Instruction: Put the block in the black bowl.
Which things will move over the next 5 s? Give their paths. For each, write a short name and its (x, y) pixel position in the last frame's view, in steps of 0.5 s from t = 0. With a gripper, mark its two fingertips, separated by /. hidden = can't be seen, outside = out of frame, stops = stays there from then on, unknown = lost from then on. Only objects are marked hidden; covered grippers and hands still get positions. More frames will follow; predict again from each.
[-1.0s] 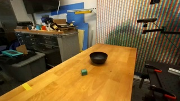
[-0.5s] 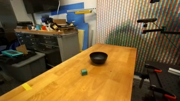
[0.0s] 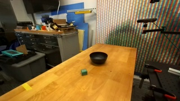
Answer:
green block: (84, 72) (84, 72) (84, 72) (84, 72) (84, 72) (84, 72) (84, 72) (84, 72) (84, 72) (84, 72) (84, 67)
gripper: (152, 3)/(155, 2) (146, 6)/(148, 6) (128, 14)/(127, 15) (111, 25)/(105, 26) (97, 35)/(87, 36) (92, 45)/(82, 47) (90, 54)/(80, 57) (89, 60)/(79, 64) (89, 65)/(78, 68) (88, 69)/(78, 72) (87, 71)/(79, 74)

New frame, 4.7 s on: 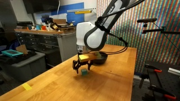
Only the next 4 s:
green block: (84, 72) (83, 65) (83, 58) (84, 50) (93, 42) (100, 43) (101, 47) (100, 53) (99, 57)
gripper: (88, 70)/(78, 73) (85, 71)/(79, 73) (82, 66)/(76, 67) (85, 49)/(80, 50) (95, 41)/(90, 42) (101, 42)/(97, 43) (102, 47)/(98, 48) (101, 52)/(97, 53) (101, 52)/(95, 54)

